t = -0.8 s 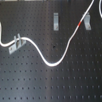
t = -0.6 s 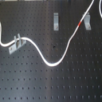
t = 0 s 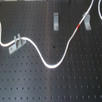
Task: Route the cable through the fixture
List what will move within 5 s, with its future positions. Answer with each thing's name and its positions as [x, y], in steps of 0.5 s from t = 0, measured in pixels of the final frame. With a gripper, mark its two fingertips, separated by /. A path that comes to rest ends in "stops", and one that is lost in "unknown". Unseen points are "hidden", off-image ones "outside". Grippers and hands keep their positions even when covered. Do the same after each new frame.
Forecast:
white cable with red band: [53, 67] [55, 68] [56, 69] [57, 69] [58, 67] [58, 66] [59, 64] [59, 62] [59, 61] [59, 59] [59, 58]
robot gripper: outside [100, 4]/[100, 2] [97, 7]/[97, 5] [92, 11]/[92, 9] [88, 13]/[89, 11] [86, 16]/[86, 14] [83, 17]/[83, 15] [77, 18]/[77, 16] [74, 19]/[75, 17] [76, 14]/[77, 12] [79, 10]/[79, 8]

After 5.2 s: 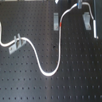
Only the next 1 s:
white cable with red band: [59, 57] [59, 58] [59, 60]
robot gripper: [80, 8]/[80, 6] [78, 12]/[79, 11] [75, 17]/[75, 15]

